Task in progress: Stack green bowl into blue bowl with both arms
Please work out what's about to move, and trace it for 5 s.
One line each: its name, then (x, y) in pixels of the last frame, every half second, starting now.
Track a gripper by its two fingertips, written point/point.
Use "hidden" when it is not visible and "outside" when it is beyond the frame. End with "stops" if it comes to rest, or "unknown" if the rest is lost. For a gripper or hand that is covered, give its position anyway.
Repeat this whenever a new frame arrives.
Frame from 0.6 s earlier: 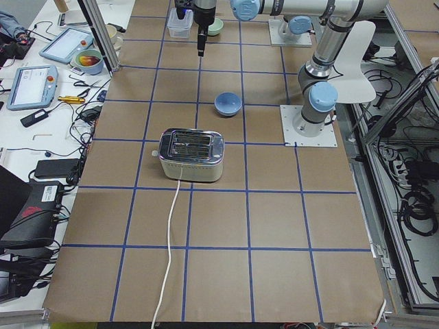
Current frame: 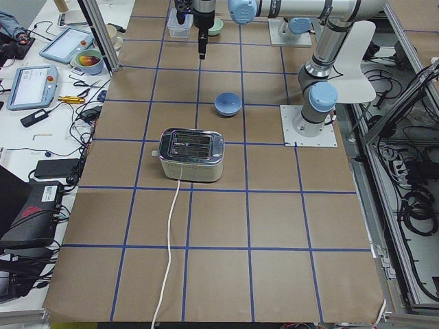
blue bowl: (228, 104) (228, 104) (228, 104) (226, 104) (221, 102) (211, 82) (203, 69) (198, 67) (195, 65) stops
right gripper: (202, 59)/(202, 56) (212, 75)/(212, 71) (223, 90)/(222, 86) (227, 98)/(226, 94) (222, 95)/(222, 93) (212, 75)/(212, 73) (204, 63)/(204, 60) (198, 60)/(199, 57) (193, 60)/(194, 56) (188, 64)/(189, 60) (190, 62)/(190, 58)

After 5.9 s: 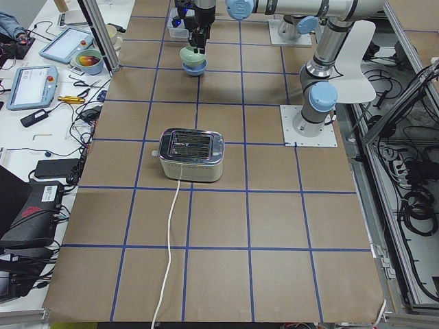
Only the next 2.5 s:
left gripper: (195, 51)/(195, 49) (194, 48)/(193, 45) (192, 45)/(191, 41) (190, 42)/(189, 38) outside outside

